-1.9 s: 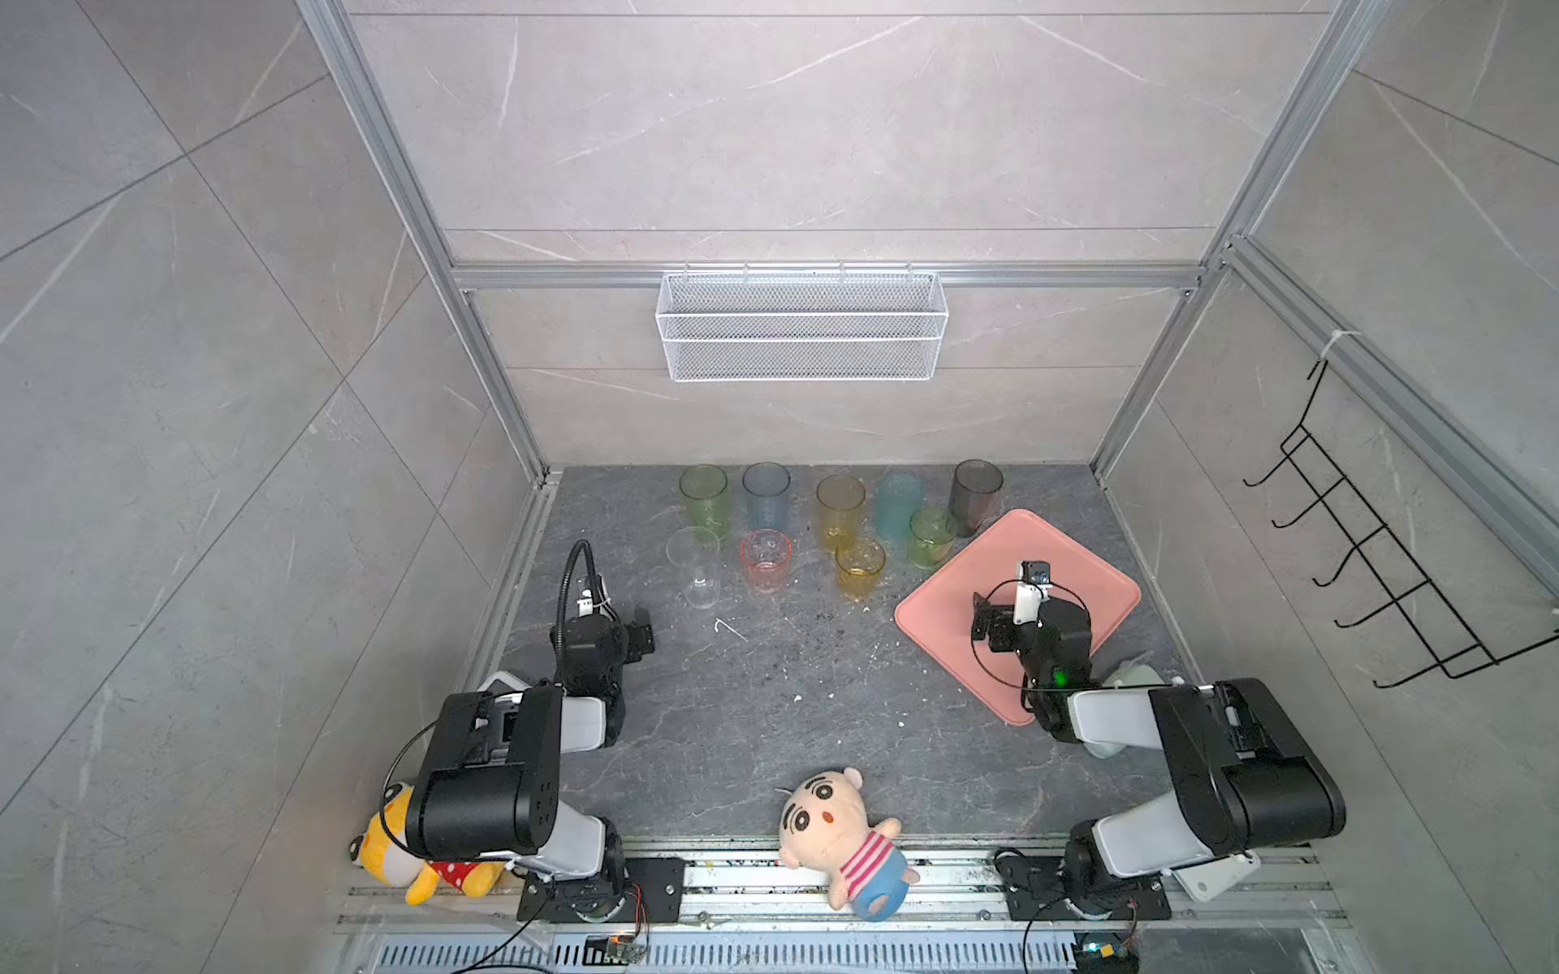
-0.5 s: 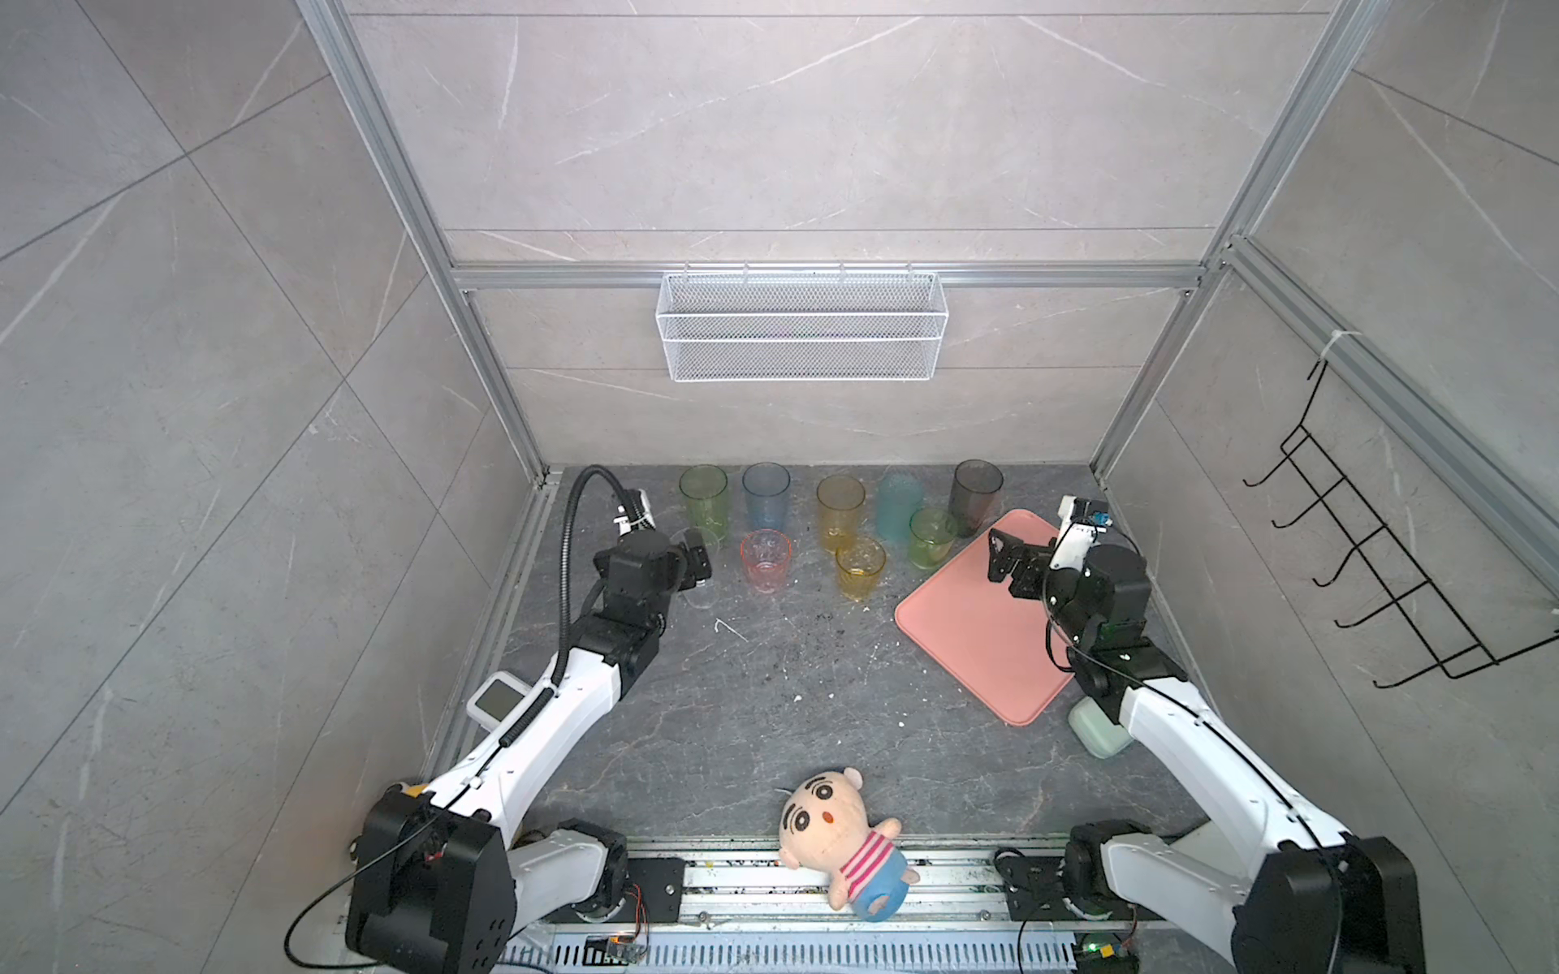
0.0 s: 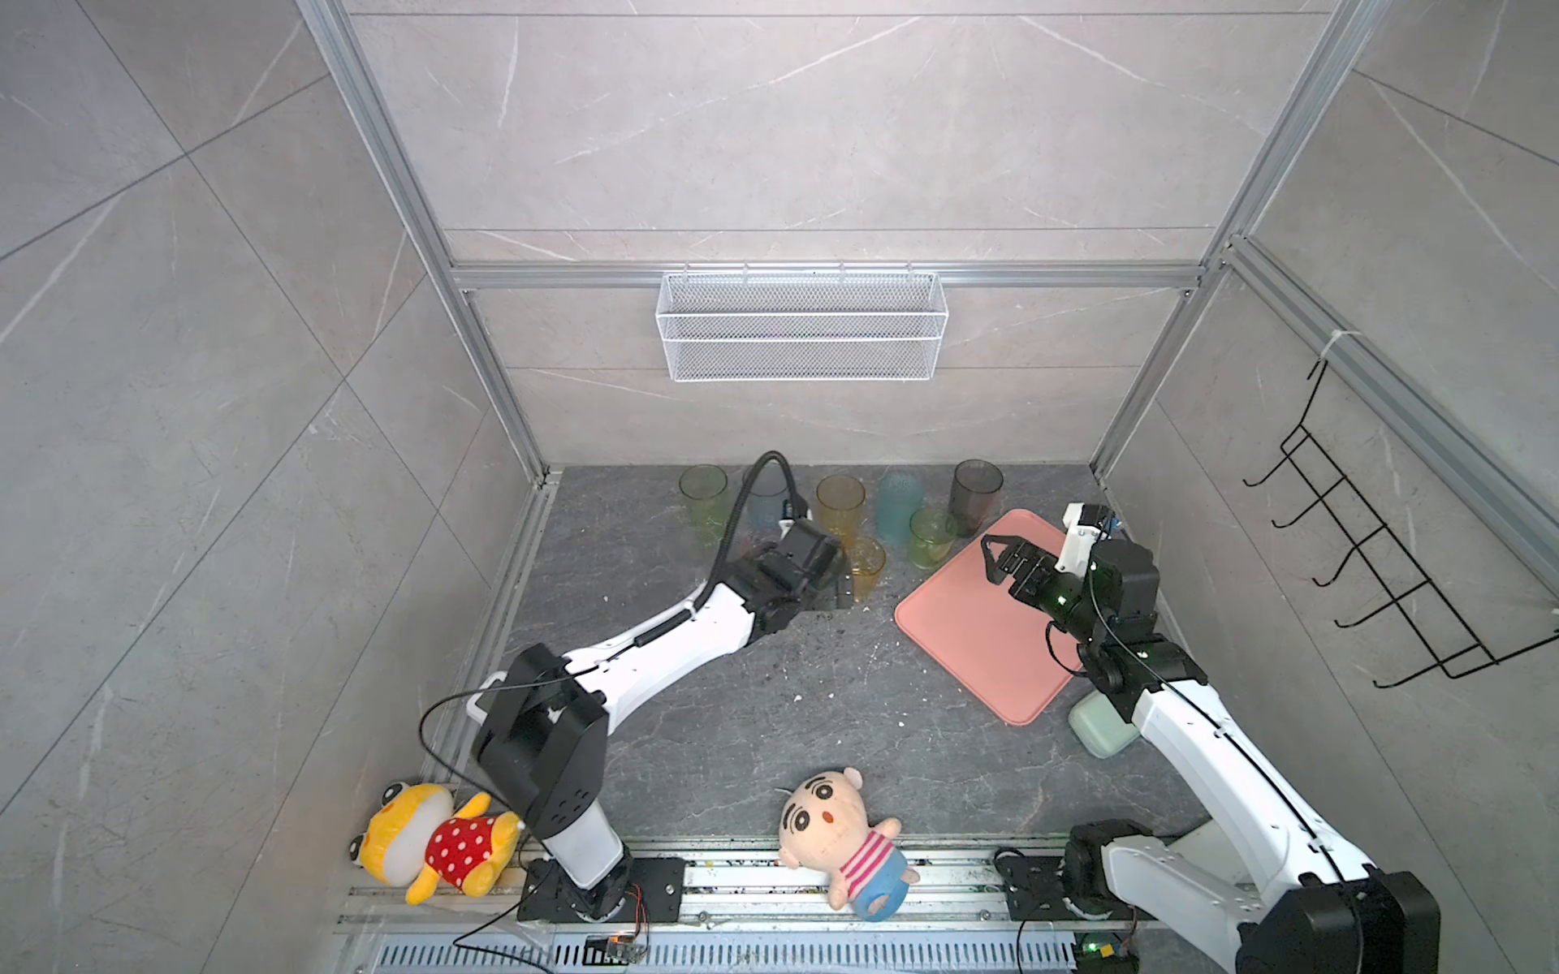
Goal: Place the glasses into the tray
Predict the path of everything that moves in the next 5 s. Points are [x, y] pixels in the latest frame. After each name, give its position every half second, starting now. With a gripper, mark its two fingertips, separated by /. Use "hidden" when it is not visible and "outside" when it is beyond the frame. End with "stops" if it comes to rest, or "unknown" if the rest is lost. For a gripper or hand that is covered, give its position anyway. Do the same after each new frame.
pink tray: [1018, 616] [1018, 616] [1018, 616] [1018, 616] [1013, 618] [999, 632] [976, 649] [951, 659] [915, 680] [879, 695] [860, 694]
robot's left gripper: [783, 580]/[845, 577] [877, 614]/[938, 622] [911, 640]/[965, 648] [915, 656]/[959, 663] [917, 658]/[951, 663] [894, 664]/[914, 666] [856, 665]/[868, 665] [817, 669]/[828, 668] [784, 666]/[788, 666] [756, 663]/[757, 663] [736, 662]/[739, 662]
robot's right gripper: [983, 539]/[1027, 562] [993, 560]/[1040, 588] [998, 567]/[1047, 597] [997, 569]/[1046, 600] [994, 571]/[1043, 601] [992, 572]/[1040, 603] [989, 572]/[1036, 602] stops

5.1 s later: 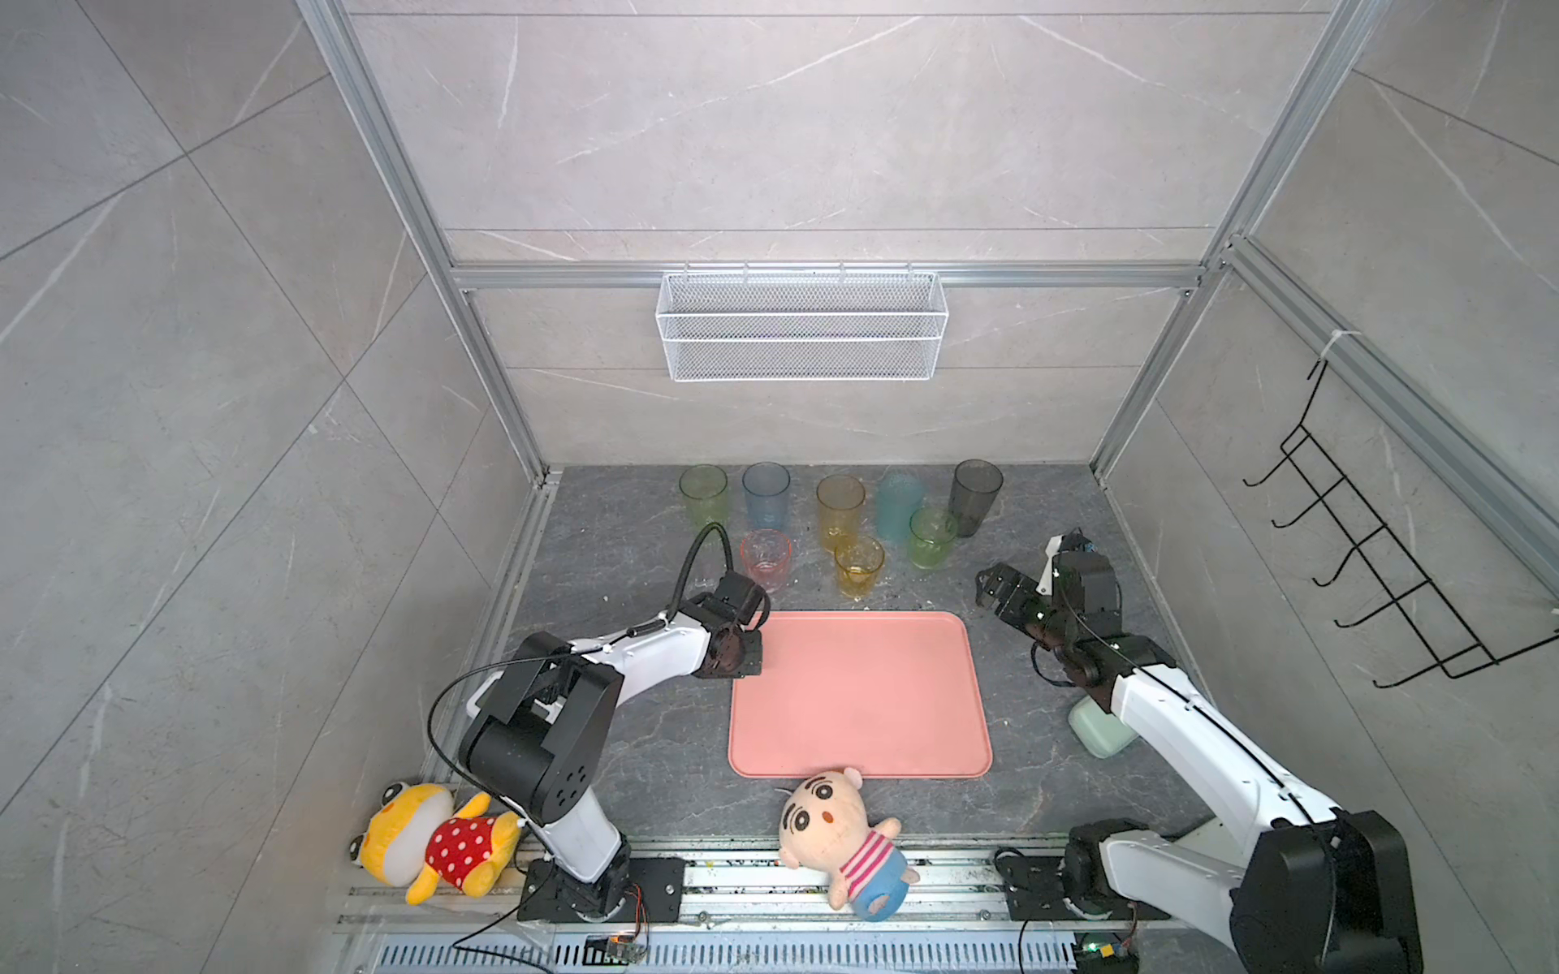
robot's left gripper: [735, 663]/[738, 663] [727, 664]/[731, 663] [707, 655]/[728, 655] [680, 598]/[717, 593] [642, 549]/[682, 533] [649, 552]/[687, 534] [659, 569]/[692, 554] [664, 568]/[684, 560] [671, 567]/[677, 564] [665, 572]/[667, 571] [650, 576]/[653, 575]
robot's right gripper: [978, 576]/[1026, 604] [976, 576]/[1024, 604] [973, 574]/[1020, 600] [959, 565]/[1007, 586] [940, 568]/[990, 583] [936, 571]/[987, 584] stops

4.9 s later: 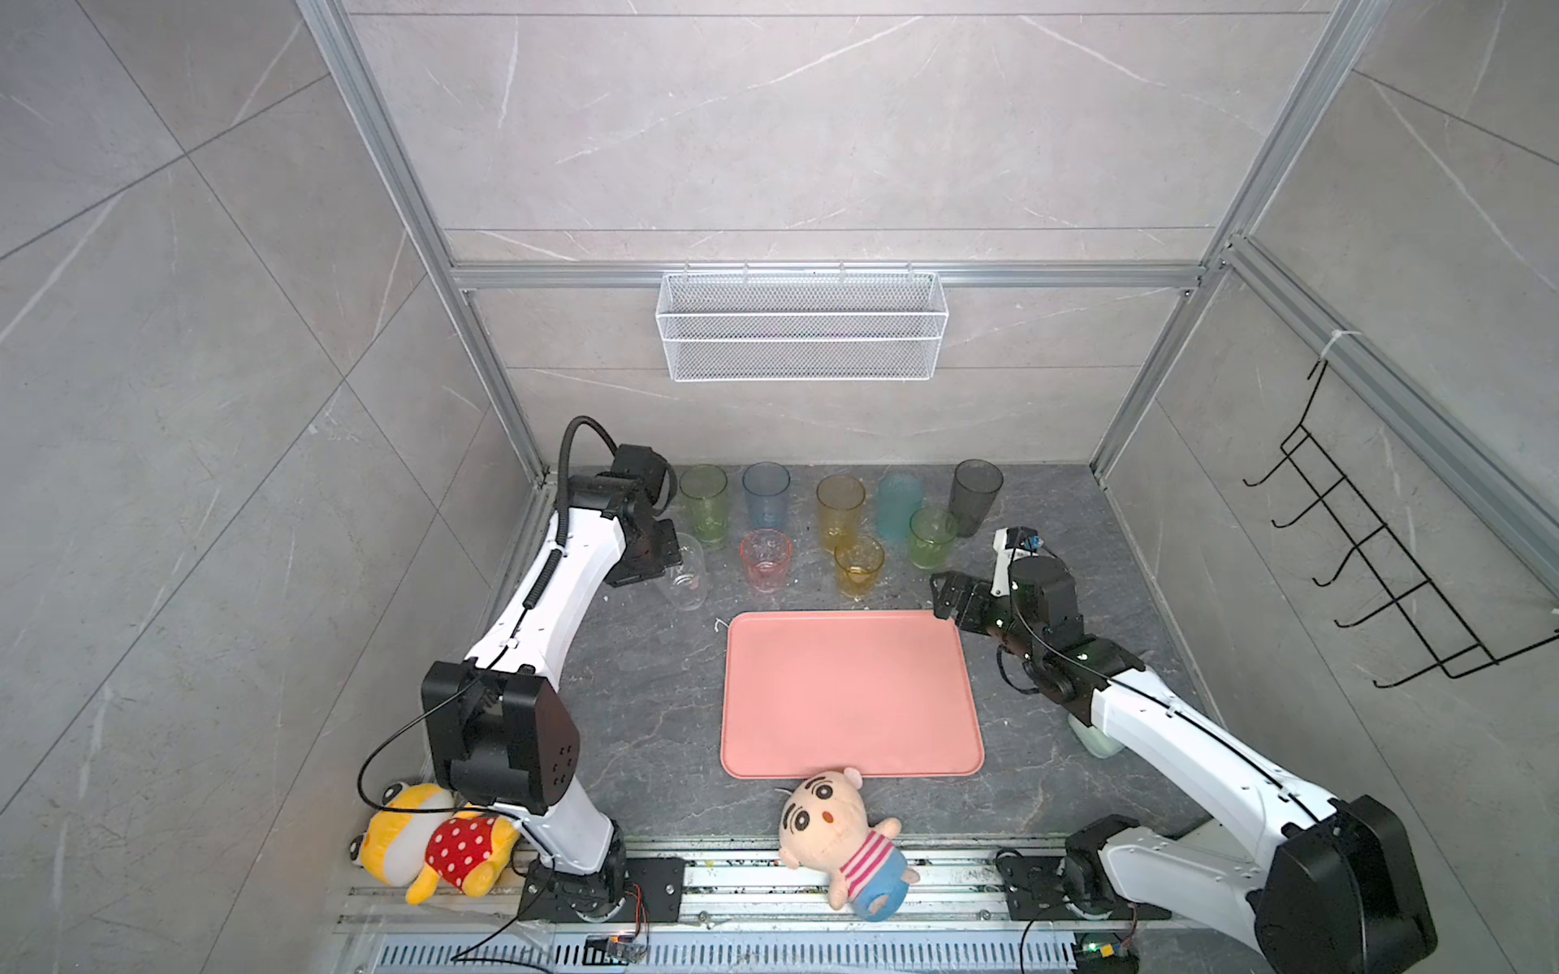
clear glass: [685, 575] [699, 589] [731, 599] [752, 602] stops
robot's left gripper: [650, 572]/[653, 571] [668, 587]/[671, 586] [703, 593]/[707, 593] [730, 593]/[733, 593] [735, 600]/[738, 600] [732, 603]/[735, 603] [731, 603]/[738, 603] [720, 583]/[756, 581] [704, 536]/[757, 531] [670, 500]/[720, 487] [666, 496]/[711, 479]

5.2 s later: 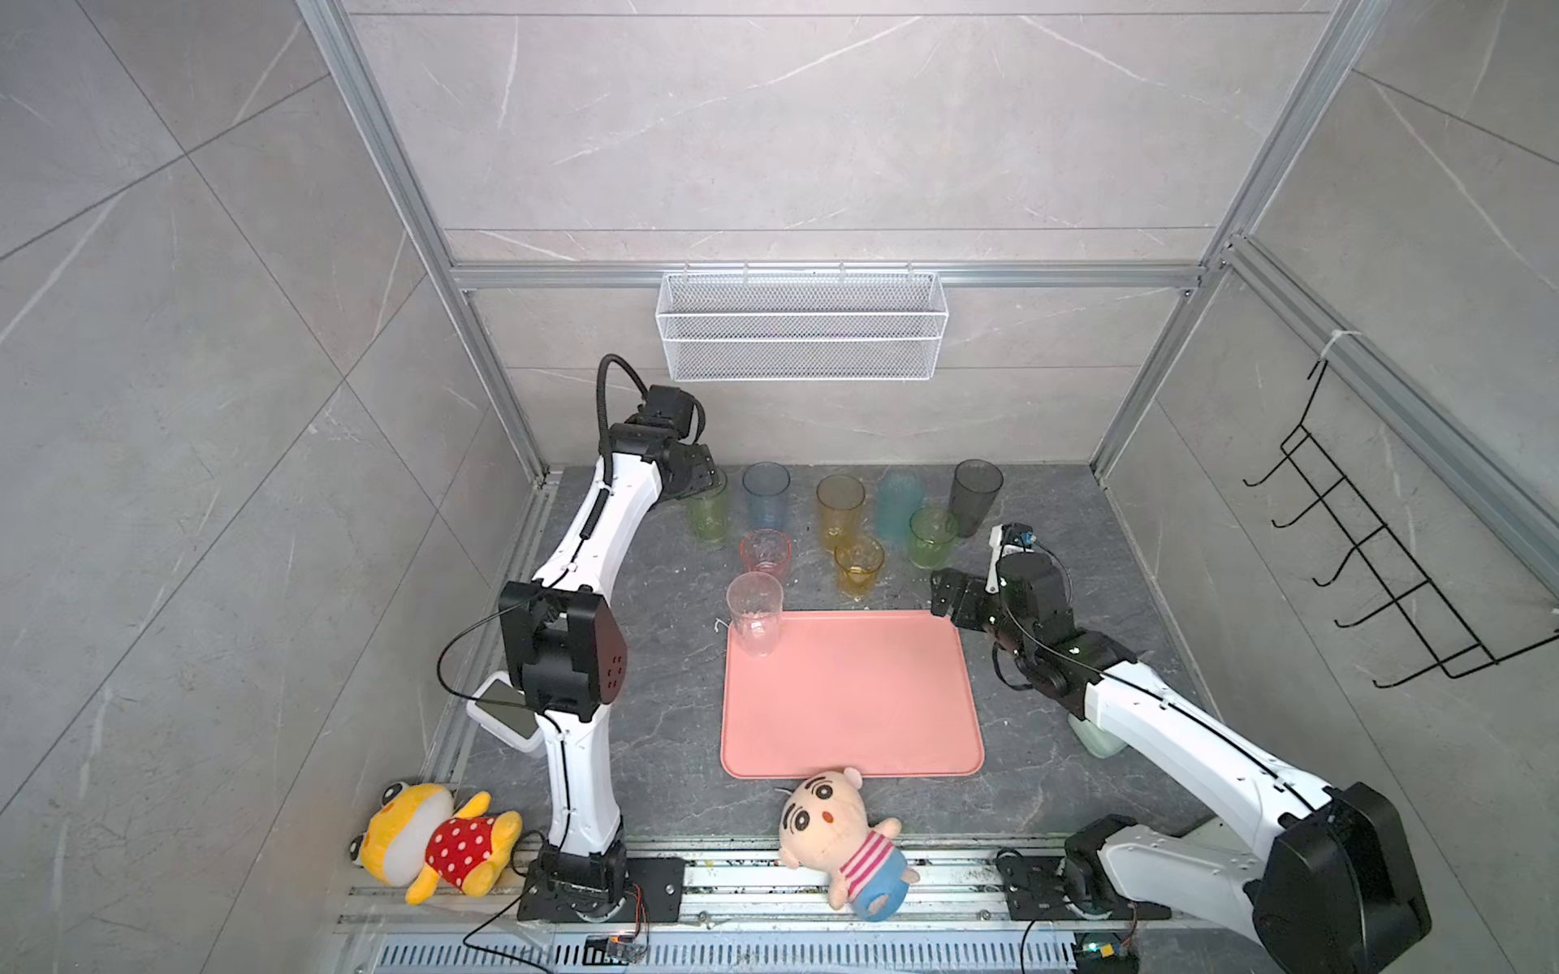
tall green glass: [704, 502] [704, 502] [704, 502] [704, 502] [704, 492] [697, 494] [677, 528] [673, 575] [683, 619] [707, 653] [733, 668]
robot's left gripper: [661, 495]/[705, 477] [666, 503]/[701, 485] [674, 495]/[697, 484] [681, 494]/[688, 490] [682, 493]/[684, 492] [671, 497]/[673, 496] [647, 533]/[650, 532] [640, 579]/[643, 578] [646, 622]/[649, 621] [675, 647]/[678, 647] [708, 664]/[711, 664]

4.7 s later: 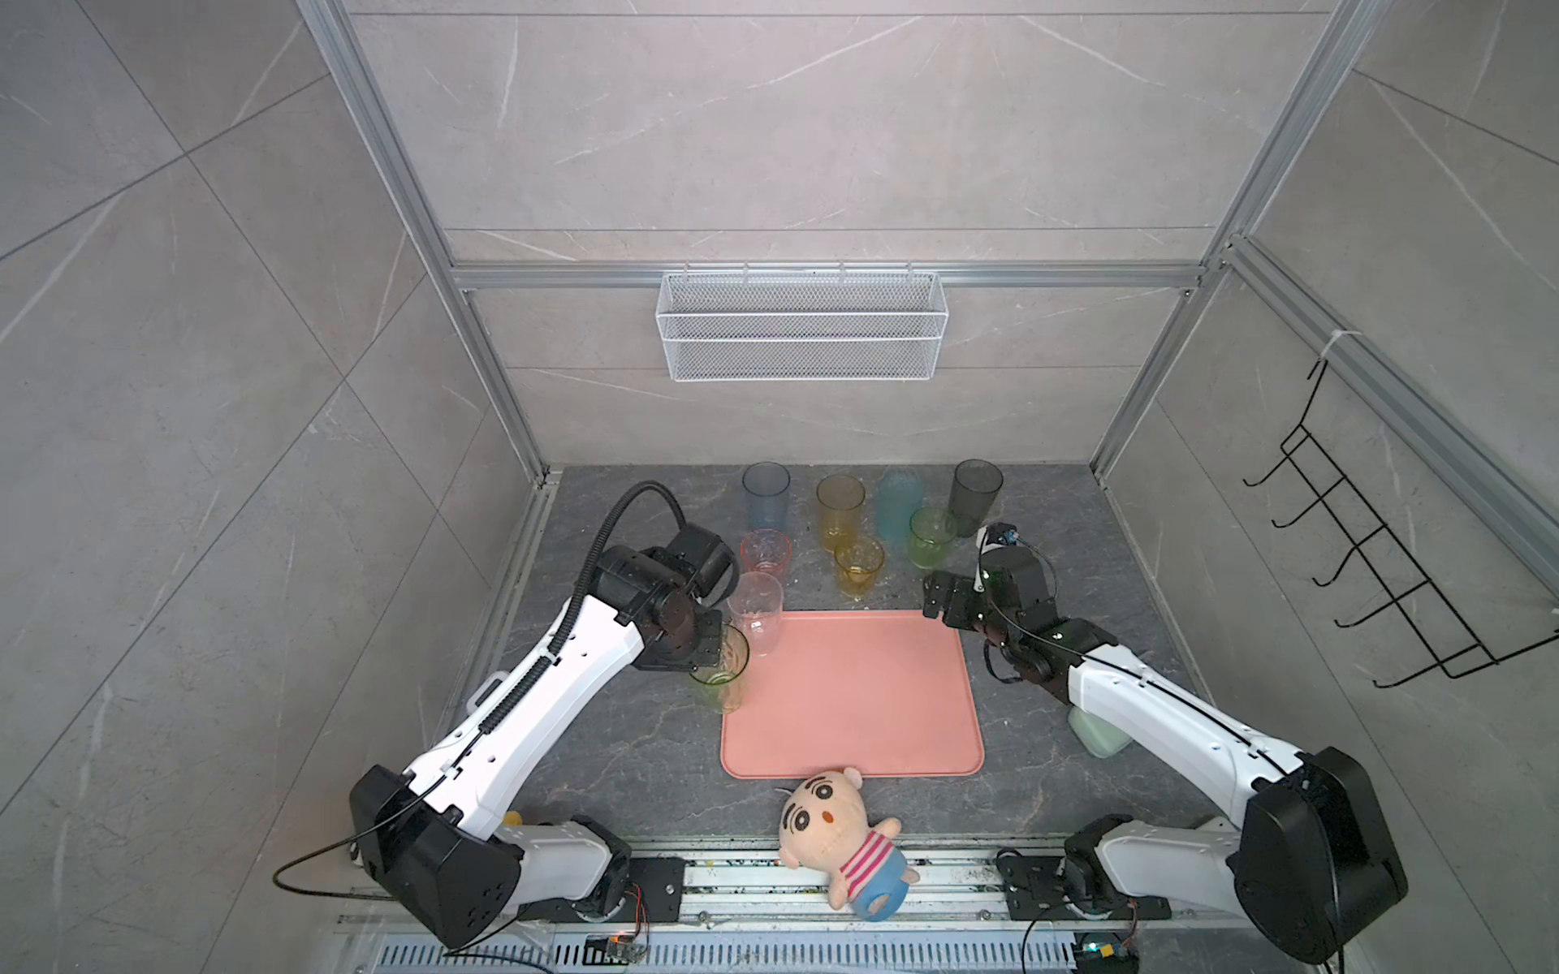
tall green glass: [719, 665] [743, 671] stops
robot's left gripper: [687, 658]/[691, 658] [716, 665]/[719, 665] [726, 662]/[729, 661] [729, 657]/[732, 657] [726, 656]/[729, 656] [724, 657]/[729, 657] [721, 642]/[741, 641] [719, 590]/[750, 589] [721, 531]/[758, 526] [714, 492]/[750, 481] [724, 480]/[757, 469]

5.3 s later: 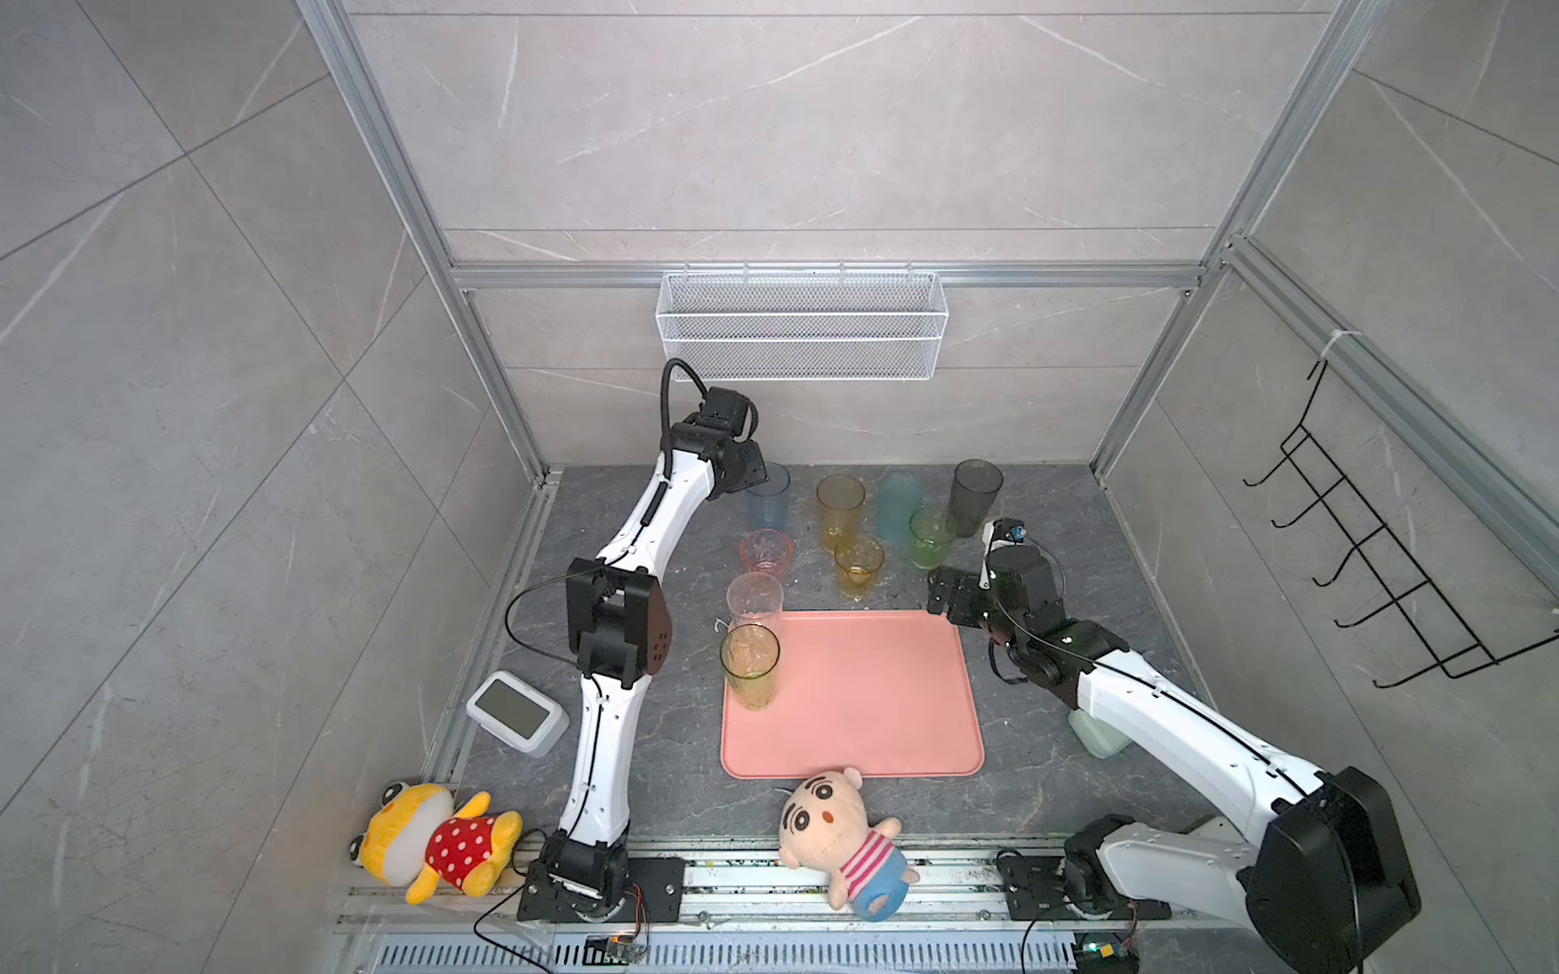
tall blue glass: [765, 497] [765, 497] [765, 497] [767, 492] [770, 487] [771, 487] [762, 485] [743, 482] [704, 514] [660, 580] [641, 631]
robot's left gripper: [727, 484]/[759, 472] [741, 496]/[769, 484] [747, 493]/[764, 484] [750, 490]/[759, 486] [752, 490]/[755, 489] [750, 492]/[753, 491] [744, 492]/[746, 490] [720, 489]/[723, 488] [675, 523]/[679, 522] [627, 588]/[631, 587] [605, 647]/[610, 646]

